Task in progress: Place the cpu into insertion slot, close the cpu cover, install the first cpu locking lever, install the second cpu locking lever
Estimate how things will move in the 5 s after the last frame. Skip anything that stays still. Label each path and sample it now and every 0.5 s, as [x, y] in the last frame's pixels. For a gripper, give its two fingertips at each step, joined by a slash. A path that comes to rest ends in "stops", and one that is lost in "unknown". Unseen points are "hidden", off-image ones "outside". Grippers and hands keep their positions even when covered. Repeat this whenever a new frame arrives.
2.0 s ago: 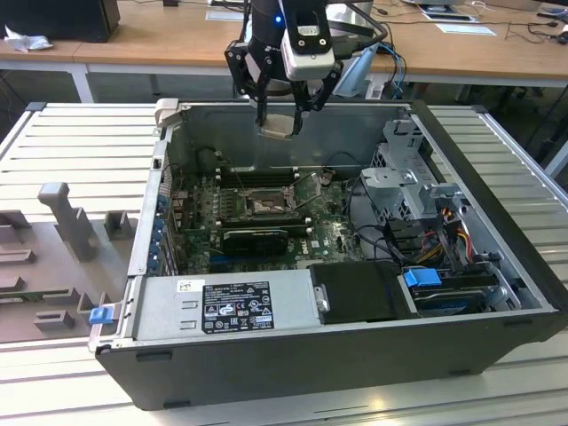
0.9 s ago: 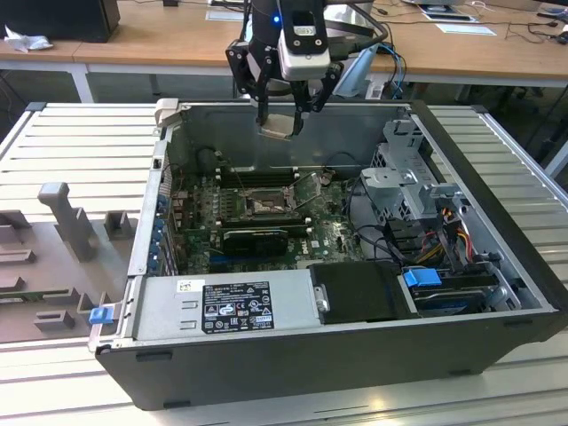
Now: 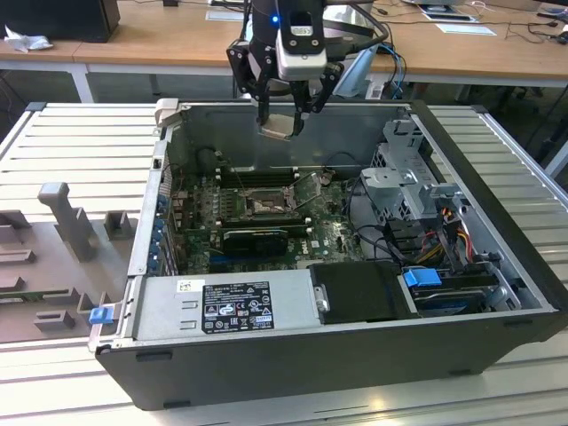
gripper: [295, 144]/[265, 136] [295, 145]/[266, 135] [296, 146]/[267, 136] [296, 147]/[268, 137] [296, 148]/[269, 136] [297, 149]/[271, 136] [297, 150]/[272, 136] [296, 153]/[273, 138] [296, 155]/[276, 139] stops

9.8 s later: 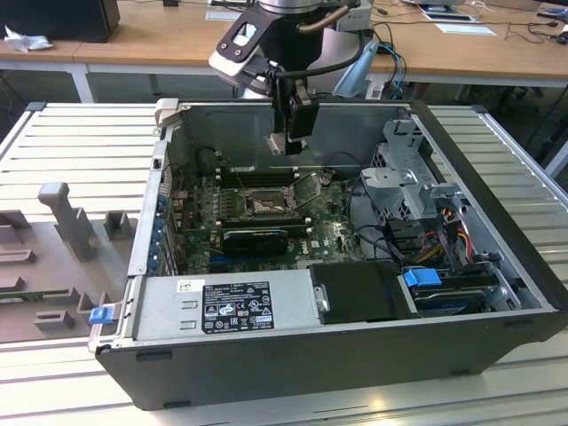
silver CPU chip: [287, 142] [287, 142] [287, 143] [287, 143] [287, 144] [288, 145] [288, 147] [288, 148] [288, 150] [287, 154] [286, 157]
gripper: [291, 166]/[282, 146] [291, 166]/[282, 146] [291, 167]/[283, 147] [290, 167]/[284, 147] [290, 167]/[284, 147] [290, 168]/[285, 147] [289, 168]/[286, 148] [288, 170]/[287, 150] [287, 175]/[287, 154] [287, 177]/[287, 157] [287, 179]/[286, 159]

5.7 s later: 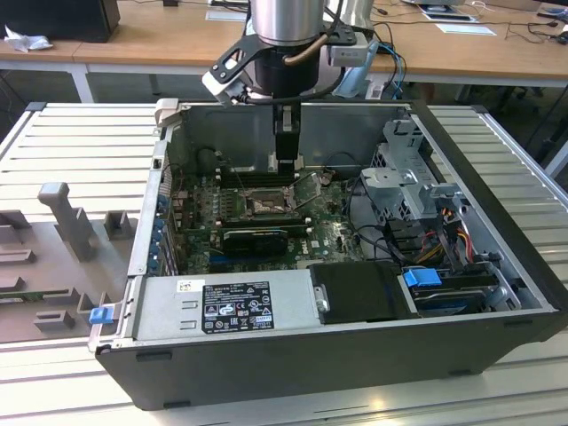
silver CPU chip: [286, 162] [285, 167] [284, 170] [284, 173] [283, 176] [283, 178] [283, 179] [283, 180] stops
gripper: [286, 186]/[285, 165] [285, 190]/[284, 169] [285, 193]/[283, 173] [285, 196]/[283, 176] [284, 198]/[282, 178] [284, 200]/[282, 180] [284, 202]/[282, 181] [284, 203]/[282, 183] stops

